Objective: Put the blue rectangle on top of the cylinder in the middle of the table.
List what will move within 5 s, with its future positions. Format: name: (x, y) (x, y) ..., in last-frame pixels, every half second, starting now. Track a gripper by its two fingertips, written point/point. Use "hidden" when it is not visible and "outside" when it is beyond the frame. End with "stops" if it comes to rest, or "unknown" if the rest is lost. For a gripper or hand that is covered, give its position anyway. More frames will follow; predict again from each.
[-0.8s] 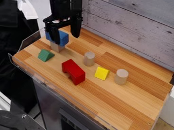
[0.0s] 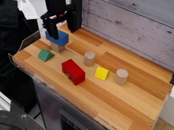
blue rectangular block: (57, 37) (57, 37) (57, 36) (57, 36) (57, 37) (60, 37) (71, 43) (82, 47) (88, 43) (91, 45) (91, 50)
black robot gripper: (56, 39)/(73, 32) (51, 37)/(66, 28) (48, 39)/(62, 30) (50, 41)/(62, 33) (53, 42)/(63, 34) (57, 42)/(65, 35) (67, 49)/(76, 41) (78, 53)/(88, 45) (85, 50)/(94, 42) (87, 52)/(97, 44) (87, 57)/(97, 49)

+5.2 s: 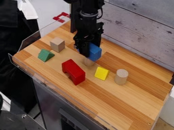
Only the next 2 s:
black robot gripper: (87, 57)/(96, 49) (87, 57)/(96, 49) (83, 59)/(97, 49) (72, 45)/(87, 36) (58, 31)/(74, 22)

